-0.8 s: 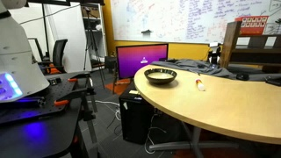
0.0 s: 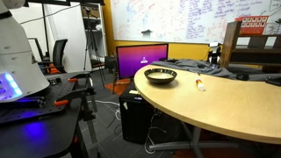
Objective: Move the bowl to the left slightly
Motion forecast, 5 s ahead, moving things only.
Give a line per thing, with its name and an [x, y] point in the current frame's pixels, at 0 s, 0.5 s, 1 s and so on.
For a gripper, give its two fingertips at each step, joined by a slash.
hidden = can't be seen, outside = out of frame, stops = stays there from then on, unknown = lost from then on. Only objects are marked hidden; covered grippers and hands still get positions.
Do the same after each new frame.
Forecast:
black patterned bowl: [160, 76] [160, 76] [160, 76] [160, 76] [160, 76] [160, 76] [160, 76] [161, 77] [157, 74] [157, 71] [160, 71]
gripper: outside [184, 11]/[163, 16] [184, 37]/[165, 36] [174, 59]/[158, 54] [176, 59]/[160, 53] [186, 73]/[170, 69] [180, 82]/[168, 77] [175, 84]/[172, 82] [172, 76]/[171, 75] [168, 72]/[167, 71] [173, 73]/[172, 72]

